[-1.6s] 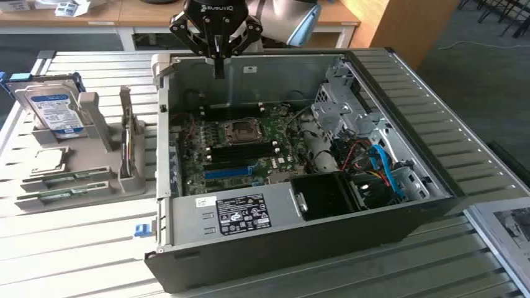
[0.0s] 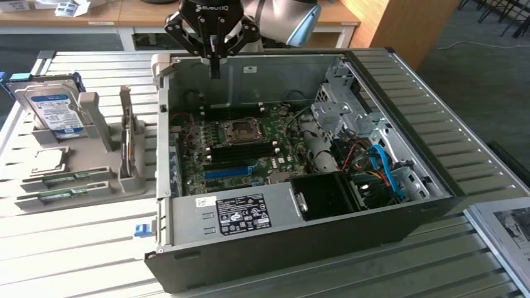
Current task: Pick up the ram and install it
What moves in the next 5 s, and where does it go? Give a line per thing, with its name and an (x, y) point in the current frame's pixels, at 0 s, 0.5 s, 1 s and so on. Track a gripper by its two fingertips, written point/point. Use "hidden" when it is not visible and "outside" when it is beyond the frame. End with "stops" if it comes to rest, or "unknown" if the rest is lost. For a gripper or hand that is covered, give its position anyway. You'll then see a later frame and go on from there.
black two-finger gripper: (213, 78)/(218, 78) (207, 78)/(212, 78) (201, 78)/(206, 78) (195, 79)/(200, 79) (187, 79)/(192, 79) (179, 80)/(184, 80) (169, 81)/(174, 81) (158, 81)/(163, 81) (146, 82)/(152, 82) (134, 82)/(140, 82) (122, 83)/(128, 83)

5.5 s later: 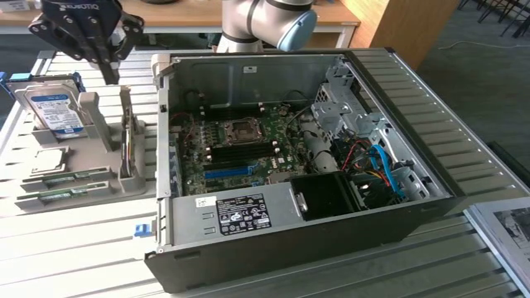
black two-finger gripper: (109, 84)/(115, 84) (97, 85)/(103, 84) (85, 85)/(91, 85) (73, 86)/(79, 86) (61, 87)/(67, 86) (49, 87)/(56, 87) (38, 88)/(45, 88) (30, 89)/(37, 88) (23, 90)/(29, 89) (15, 90)/(22, 89) (14, 90)/(21, 89)

